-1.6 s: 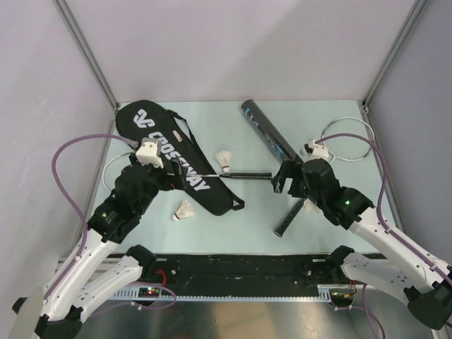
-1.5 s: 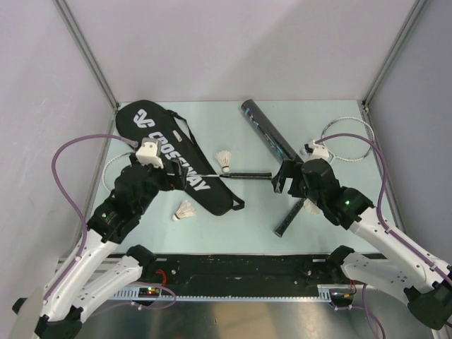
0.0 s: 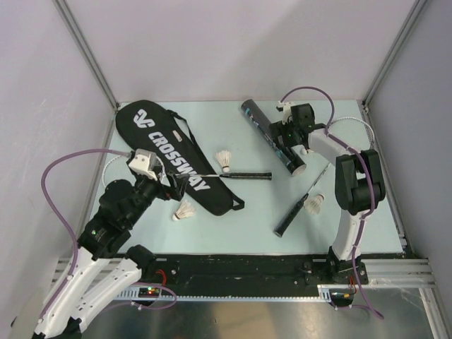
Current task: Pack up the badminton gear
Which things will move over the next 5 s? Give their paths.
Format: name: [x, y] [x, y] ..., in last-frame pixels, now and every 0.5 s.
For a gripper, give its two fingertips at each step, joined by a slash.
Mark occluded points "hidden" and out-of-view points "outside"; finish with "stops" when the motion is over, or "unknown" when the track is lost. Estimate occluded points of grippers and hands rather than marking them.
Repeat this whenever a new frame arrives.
black shuttlecock tube: [273, 137] [266, 132] [260, 128] [251, 129] [223, 171] [223, 179] [221, 188] [222, 191] [220, 184] [217, 174] [215, 178]
clear plastic tube lid: [299, 170] [296, 168] [293, 166] [289, 169] [277, 204] [281, 210] [283, 214] [285, 213] [279, 185] [266, 153] [263, 155]
robot's left gripper: [164, 166]/[189, 173] [164, 166]/[189, 174] [172, 164]/[196, 175] [178, 142]/[198, 164] [203, 147]/[210, 172] [206, 161]/[208, 187] [209, 168]/[208, 190] [211, 171]/[211, 191] [204, 172]/[210, 192] [190, 171]/[203, 188] [190, 178]/[203, 195]
robot's right gripper: [274, 146]/[293, 140] [276, 158]/[292, 151] [277, 153]/[291, 147] [260, 154]/[274, 146] [241, 196]/[252, 183] [243, 205]/[253, 190] [242, 214]/[250, 197] [246, 213]/[256, 192] [262, 178]/[281, 161] [267, 165]/[277, 157] [262, 165]/[269, 158]

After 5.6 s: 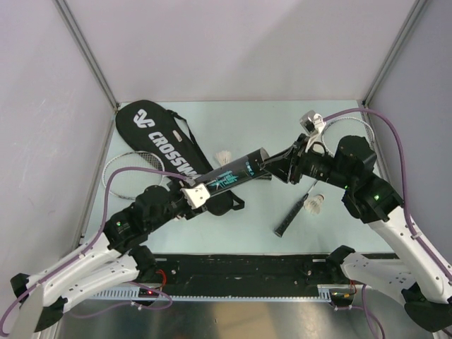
black shuttlecock tube: [216, 182] [220, 181] [220, 180] [215, 178] [213, 176] [212, 175] [210, 174] stops
clear plastic tube lid: [266, 159] [271, 160] [278, 157] [287, 148] [284, 160] [281, 172] hidden hidden hidden hidden [281, 172]
robot's left gripper: [193, 179]/[205, 197] [197, 176]/[209, 195] [195, 176]/[207, 194] [190, 176]/[203, 194] [191, 178]/[204, 195] [189, 177]/[202, 194] stops
robot's right gripper: [262, 164]/[264, 161] [270, 163]/[270, 163] [283, 156]/[283, 156] [286, 143]/[286, 143] [279, 166]/[280, 166] [286, 168]/[295, 169] [297, 184]/[308, 180] [305, 197]/[312, 190] [311, 202]/[316, 196] [318, 189]/[318, 189] [319, 164]/[319, 164]

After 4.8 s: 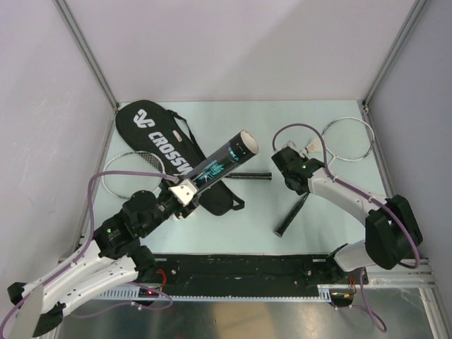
black shuttlecock tube: [208, 172] [207, 177] [207, 182] [207, 182] [207, 183] [207, 183] [209, 185] [207, 185] [209, 185] [210, 185] [212, 182]
white feather shuttlecock: hidden [303, 145] [291, 135] [276, 149] [261, 160] [252, 165] [253, 168] [251, 168] hidden hidden hidden
robot's right gripper: [321, 176]/[321, 176] [314, 144]/[314, 144] [303, 132]/[303, 132] [282, 149]/[282, 149] [268, 158]/[268, 158] [255, 161]/[255, 161] [257, 163]/[264, 162] [258, 163]/[266, 161] [242, 170]/[249, 169] [257, 156]/[266, 155] [292, 127]/[307, 128]

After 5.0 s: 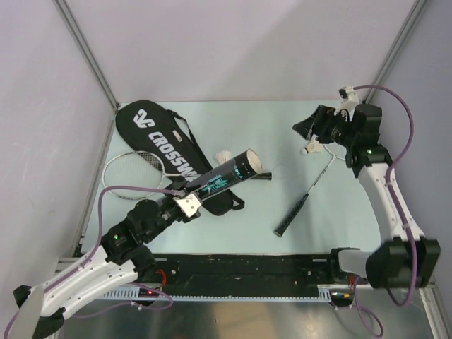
white feather shuttlecock: [312, 148] [312, 148] [312, 148] [313, 150] [305, 129] [283, 135] [269, 148] [275, 146] [266, 152] [254, 157] hidden
robot's right gripper: [295, 126]/[310, 128] [316, 130]/[328, 136] [315, 134]/[321, 140] [318, 142]/[318, 142] [315, 120]/[315, 120] [291, 127]/[291, 127] [274, 148]/[274, 148] [286, 143]/[286, 143] [275, 149]/[275, 149] [256, 156]/[256, 156] [249, 162]/[249, 162]

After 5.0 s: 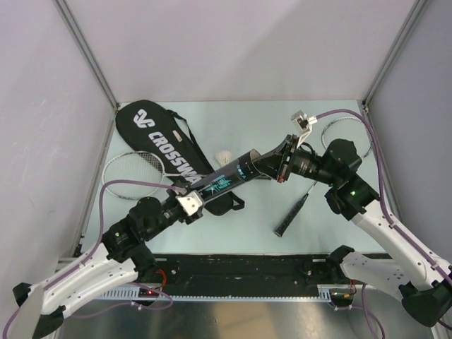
black shuttlecock tube: [214, 183] [212, 181] [198, 170] [166, 151] [149, 149] [151, 152] [165, 161] [196, 179] [212, 188] [210, 190] [211, 193]
white feather shuttlecock: hidden hidden hidden [184, 211] [184, 211] [183, 211] [200, 192] [248, 147] [289, 153] [279, 174] [278, 179]
robot's left gripper: [193, 184]/[205, 201] [193, 183]/[205, 200] [182, 175]/[197, 189] [144, 166]/[166, 174] [135, 168]/[158, 176] [135, 170]/[158, 178] [142, 171]/[164, 180] [175, 181]/[190, 198] [182, 186]/[192, 203] stops
robot's right gripper: [248, 162]/[248, 162] [250, 163]/[253, 158] [268, 153]/[275, 148] [232, 173]/[243, 171] [191, 206]/[199, 202] [185, 214]/[189, 212] [189, 197]/[189, 197] [260, 146]/[260, 146] [293, 161]/[293, 161] [281, 182]/[281, 182] [279, 185]/[279, 185]

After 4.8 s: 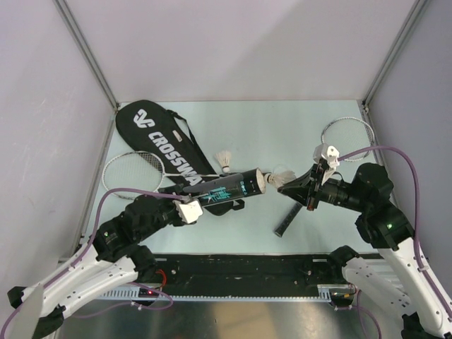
black shuttlecock tube: [211, 192] [212, 193] [212, 196] [212, 196] [212, 196] [208, 191] [192, 174] [185, 168] stops
white feather shuttlecock: [280, 179] [274, 179] [259, 185] hidden hidden [246, 180] [224, 151] [212, 141] [204, 139] [200, 138] [204, 140]
white feather shuttlecock: [224, 160] [224, 160] [224, 160] [224, 160] [224, 160] [224, 160] [224, 160] [224, 160] [224, 160] [227, 160] [237, 158]
robot's left gripper: [185, 186]/[194, 204] [185, 186]/[194, 205] [186, 186]/[194, 205] [187, 187]/[194, 206] [185, 188]/[192, 207] [183, 184]/[192, 202] [166, 178]/[180, 193] [153, 179]/[171, 190] [157, 180]/[175, 191] stops
robot's right gripper: [278, 187]/[278, 187] [281, 186]/[281, 186] [266, 191]/[266, 191] [253, 194]/[253, 194] [248, 194]/[248, 192] [258, 183]/[263, 172] [260, 146]/[271, 138] [236, 142]/[247, 138] [219, 140]/[227, 137] [220, 153]/[225, 152] [239, 151]/[239, 151]

